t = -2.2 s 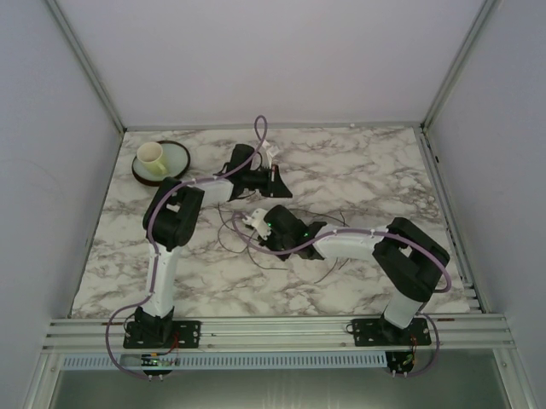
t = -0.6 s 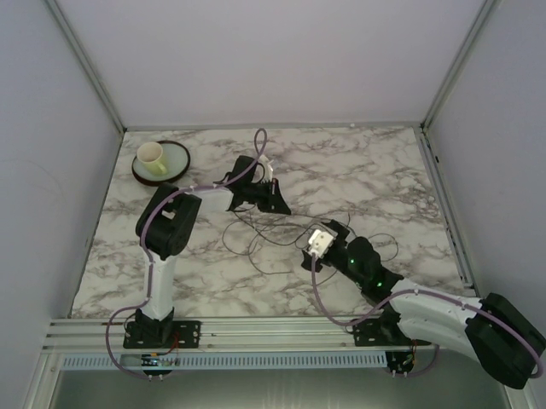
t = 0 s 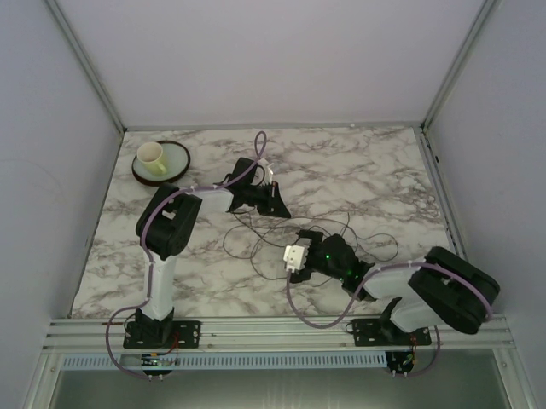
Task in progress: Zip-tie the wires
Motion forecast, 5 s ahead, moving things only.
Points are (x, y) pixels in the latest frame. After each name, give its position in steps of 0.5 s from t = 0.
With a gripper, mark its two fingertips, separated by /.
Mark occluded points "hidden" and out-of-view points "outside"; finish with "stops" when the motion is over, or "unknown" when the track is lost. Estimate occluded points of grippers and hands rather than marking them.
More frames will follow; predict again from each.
robot's left gripper: (291, 216)/(291, 216) (291, 217)/(291, 217) (288, 227)/(288, 227) (289, 224)/(289, 224) (289, 224)/(289, 224) (291, 221)/(291, 221) (291, 222)/(291, 222) (291, 223)/(291, 223) stops
robot's right gripper: (288, 263)/(295, 233) (280, 248)/(290, 221) (286, 229)/(299, 204) (291, 240)/(301, 213) (289, 247)/(296, 221) (286, 255)/(290, 233) (283, 249)/(285, 231) (280, 246)/(281, 232) (276, 248)/(277, 235) (282, 243)/(283, 229) (279, 248)/(280, 233)

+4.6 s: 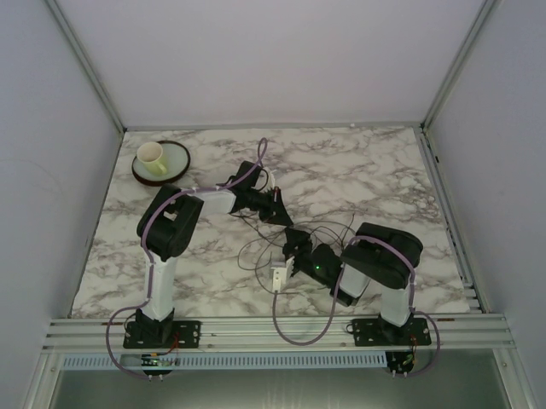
robot's right gripper: (284, 243)/(285, 228) (277, 250)/(278, 235) (277, 252)/(278, 243) (277, 250)/(277, 249) (279, 250)/(280, 250) (280, 247)/(280, 246) (280, 248)/(280, 248) (282, 261)/(283, 248) (286, 265)/(292, 246) (285, 263)/(297, 248) (274, 275)/(286, 264)

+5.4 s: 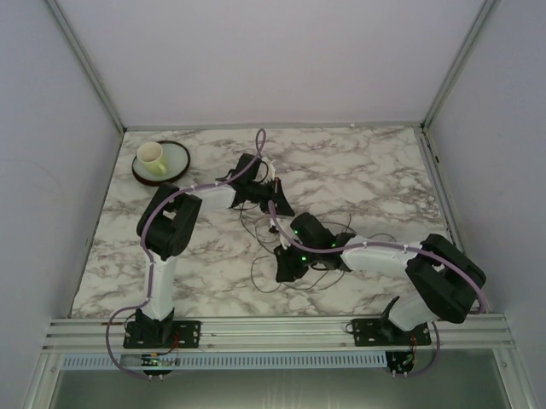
bundle of thin dark wires: (308, 245) (294, 240) (288, 238) (286, 238) (285, 238) (286, 240) (288, 245) stops
black zip tie: (347, 225) (337, 228) (331, 228) stops
robot's right gripper: (276, 280)/(279, 277) (258, 258)/(258, 258) (245, 260)/(245, 260) (240, 253)/(240, 253) (236, 253)/(238, 251) (244, 251)/(250, 246) (270, 232)/(283, 223) (278, 255)/(285, 250) (272, 271)/(276, 267) (272, 254)/(277, 249) (266, 258)/(270, 252)

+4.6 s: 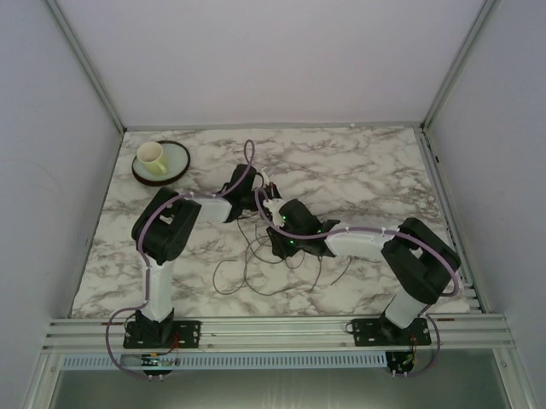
robot's right gripper: (273, 252)/(279, 247) (264, 267)/(268, 261) (265, 262)/(269, 256) (272, 247)/(279, 240) (281, 249)/(290, 240) (296, 256)/(308, 249) (305, 230)/(318, 223) (302, 236)/(314, 225) (296, 260)/(303, 242) (292, 267)/(294, 247) (284, 263)/(284, 244)

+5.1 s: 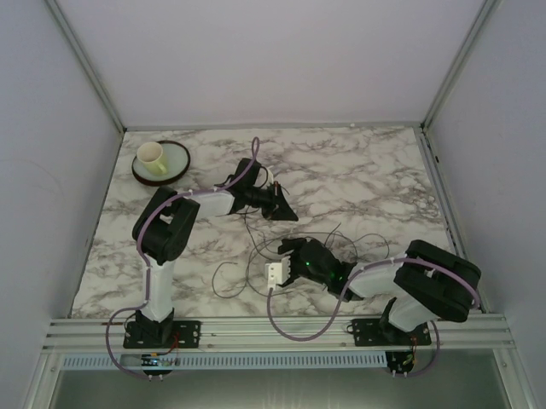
black zip tie: (332, 232) (335, 234) (334, 236) (334, 236) (334, 237) (338, 230) (342, 222) (342, 219) stops
robot's right gripper: (282, 260)/(281, 241) (287, 244)/(289, 226) (289, 244)/(293, 224) (277, 258)/(283, 241) (285, 277)/(290, 270) (305, 252)/(313, 247) (312, 231)/(320, 225) (306, 242)/(317, 235) (300, 284)/(312, 277) (303, 293)/(315, 284) (303, 294)/(316, 283)

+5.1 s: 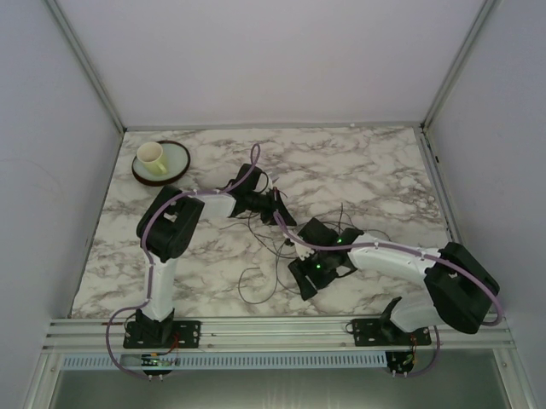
robot's right gripper: (303, 298)/(316, 288) (309, 301)/(311, 300) (283, 283)/(283, 283) (262, 273)/(263, 272) (257, 272)/(261, 268) (281, 249)/(291, 238) (296, 254)/(312, 228) (304, 264)/(307, 244) (302, 267)/(302, 253) (295, 265)/(294, 254) (293, 263)/(292, 253)

